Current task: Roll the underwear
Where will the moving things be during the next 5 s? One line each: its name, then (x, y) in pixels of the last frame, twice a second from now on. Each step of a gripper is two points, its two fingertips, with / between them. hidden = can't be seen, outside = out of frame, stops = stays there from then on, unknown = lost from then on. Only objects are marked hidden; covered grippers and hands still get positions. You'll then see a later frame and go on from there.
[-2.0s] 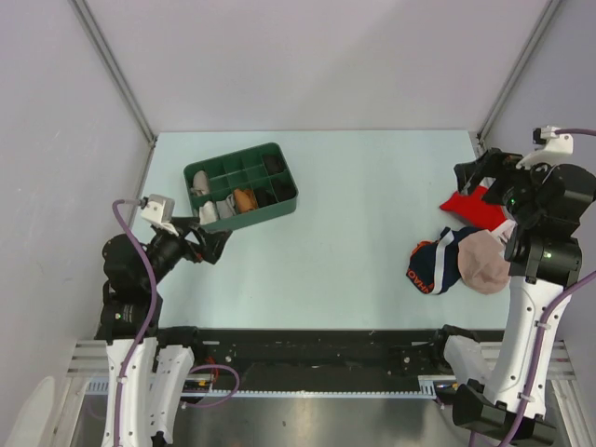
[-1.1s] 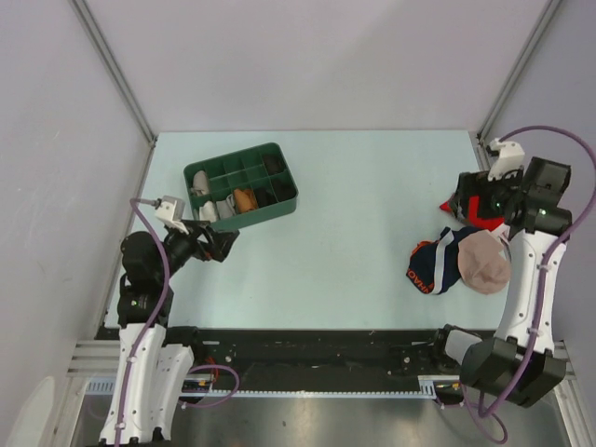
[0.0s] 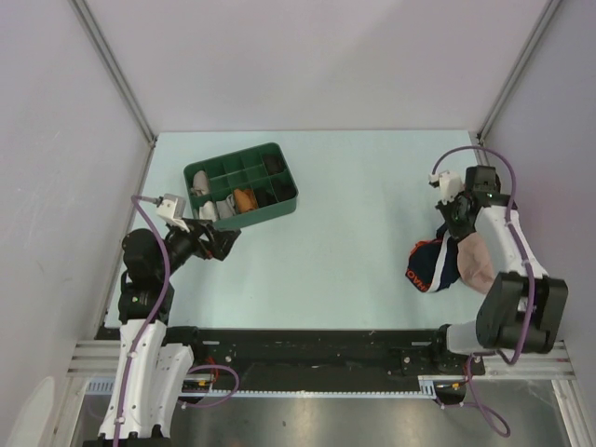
navy underwear with orange trim: (436, 259) (402, 248) (346, 260) (327, 266) (330, 269) (332, 272) (335, 275) (335, 276) (332, 274) (328, 273) (325, 271)
robot's left gripper: (214, 222)/(239, 229) (216, 223)/(240, 230) (226, 224)/(247, 234) (253, 236)/(270, 245) (318, 262)/(335, 275) (323, 267)/(334, 273) (328, 270)/(328, 270) (318, 262)/(318, 262) (320, 260)/(320, 260) (320, 257)/(320, 257) (289, 220)/(289, 220)
robot's right gripper: (452, 232)/(452, 232) (464, 184)/(464, 184) (377, 211)/(377, 210) (364, 246)/(375, 234) (374, 245)/(381, 232) (371, 251)/(379, 240) (368, 251)/(379, 241) (371, 244)/(382, 234) (360, 251)/(370, 241) (363, 242)/(364, 242) (379, 190)/(379, 190)

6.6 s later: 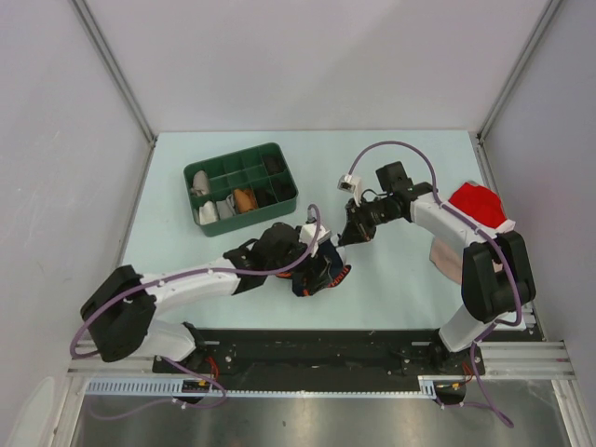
navy underwear with orange trim: (315, 265) (316, 266) (317, 266) (318, 267) (320, 267) (321, 268) (322, 269) (323, 269) stops
robot's left gripper: (314, 259)/(331, 280) (322, 269)/(322, 270) (293, 249)/(293, 249) (291, 249)/(291, 249) (281, 246)/(281, 246) (271, 205)/(271, 205) (256, 201)/(256, 201) (249, 206)/(249, 206) (275, 237)/(275, 237) (285, 220)/(290, 220) (263, 246)/(282, 249)
robot's right gripper: (339, 243)/(340, 242) (341, 242)/(341, 241) (340, 247)/(343, 240) (336, 258)/(339, 251) (339, 233)/(339, 233) (354, 191)/(354, 191) (358, 187)/(358, 187) (359, 211)/(359, 211) (368, 232)/(368, 231) (374, 247)/(379, 226) (338, 283)/(327, 261)

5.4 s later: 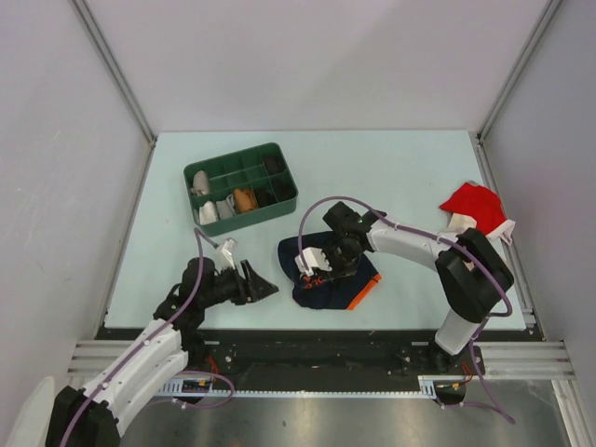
navy underwear with orange trim: (328, 271) (334, 266) (341, 260) (347, 255) (353, 249) (360, 244) (366, 239) (368, 237) (366, 240) (363, 242) (360, 245)
robot's left gripper: (265, 289)/(277, 287) (270, 286)/(282, 280) (276, 299)/(291, 292) (285, 296)/(292, 294) (293, 292)/(293, 292) (249, 235)/(269, 238) (237, 247)/(261, 250) (246, 252)/(269, 255) (254, 253)/(276, 258) (285, 278)/(307, 285) (302, 279)/(324, 289)
robot's right gripper: (332, 281)/(329, 274) (337, 317)/(335, 314) (333, 309)/(327, 294) (321, 296)/(319, 281) (318, 279)/(318, 279) (358, 138)/(358, 138) (354, 160)/(354, 160) (316, 240)/(316, 240) (364, 205)/(364, 205) (406, 231)/(417, 218) (370, 262)/(359, 235)

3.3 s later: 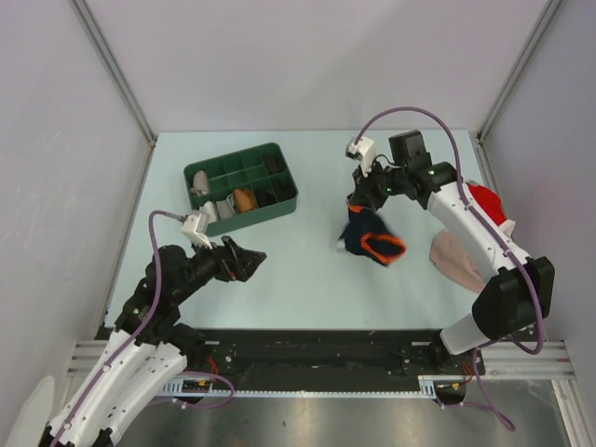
navy underwear with orange trim: (370, 236) (367, 238) (364, 241) (361, 244) (359, 247) (356, 249) (353, 252) (353, 256) (354, 260) (355, 264) (357, 268)
robot's left gripper: (240, 250)/(264, 253) (249, 252)/(272, 256) (264, 257)/(286, 261) (292, 285)/(315, 295) (305, 277)/(325, 285) (316, 280)/(319, 281) (312, 289)/(313, 289) (309, 277)/(328, 285) (319, 278)/(326, 281) (322, 277)/(322, 278) (316, 293)/(316, 293)
robot's right gripper: (351, 201)/(351, 201) (333, 210)/(333, 210) (404, 230)/(411, 227) (390, 251)/(387, 222) (363, 266)/(351, 244) (363, 265)/(361, 261) (374, 278)/(371, 272) (373, 261)/(372, 251) (363, 266)/(360, 251) (360, 262)/(360, 262) (359, 285)/(359, 285)

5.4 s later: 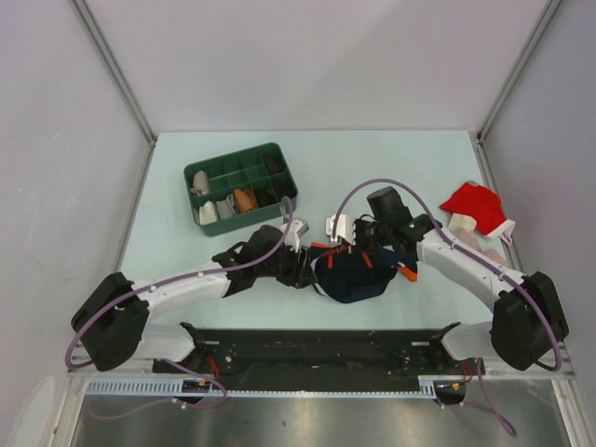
navy underwear with orange trim: (358, 271) (356, 268) (355, 266) (355, 266) (354, 267) (352, 260) (347, 248) (353, 231) (366, 227) (360, 228) (366, 224)
robot's left gripper: (306, 275)/(316, 279) (304, 239)/(325, 249) (329, 250)/(329, 251) (331, 249)/(331, 249) (329, 245)/(329, 245) (329, 241)/(329, 241) (311, 249)/(311, 249) (303, 234)/(315, 235) (294, 243)/(313, 247) (321, 245)/(344, 242) (327, 257)/(327, 257)
robot's right gripper: (348, 244)/(348, 244) (344, 229)/(344, 229) (343, 225)/(343, 224) (343, 245)/(344, 239) (345, 263)/(348, 257) (346, 253)/(352, 247) (354, 232)/(354, 232) (375, 201)/(375, 201) (369, 196)/(369, 196) (363, 198)/(363, 198) (370, 192)/(370, 192)

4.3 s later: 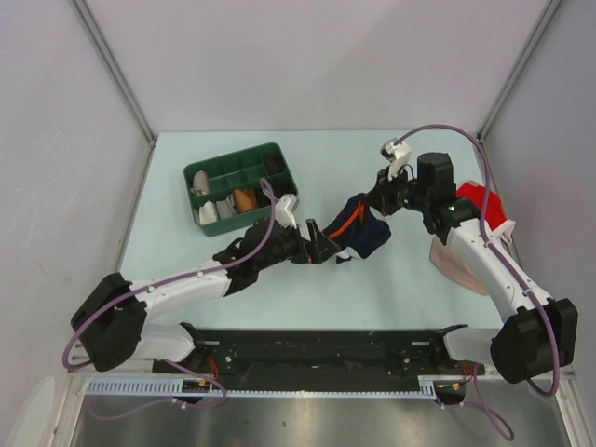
navy underwear with orange trim: (358, 229) (363, 225) (369, 222) (346, 245) (336, 244) (336, 244) (336, 244) (335, 241) (333, 235) (334, 251) (334, 264)
robot's left gripper: (315, 245)/(337, 247) (328, 253)/(334, 252) (307, 252)/(313, 252) (278, 225)/(302, 239) (274, 249)/(298, 261) (293, 250)/(309, 275) (309, 253)/(312, 260) (302, 253)/(302, 253) (281, 231)/(281, 231) (290, 246)/(290, 246) (289, 249)/(291, 249)
robot's right gripper: (364, 198)/(364, 198) (363, 198)/(363, 198) (377, 181)/(377, 181) (345, 206)/(346, 206) (340, 216)/(347, 198) (375, 271)/(366, 252) (370, 266)/(366, 258) (372, 254)/(372, 254) (383, 204)/(383, 204) (388, 225)/(388, 225) (377, 221)/(377, 221)

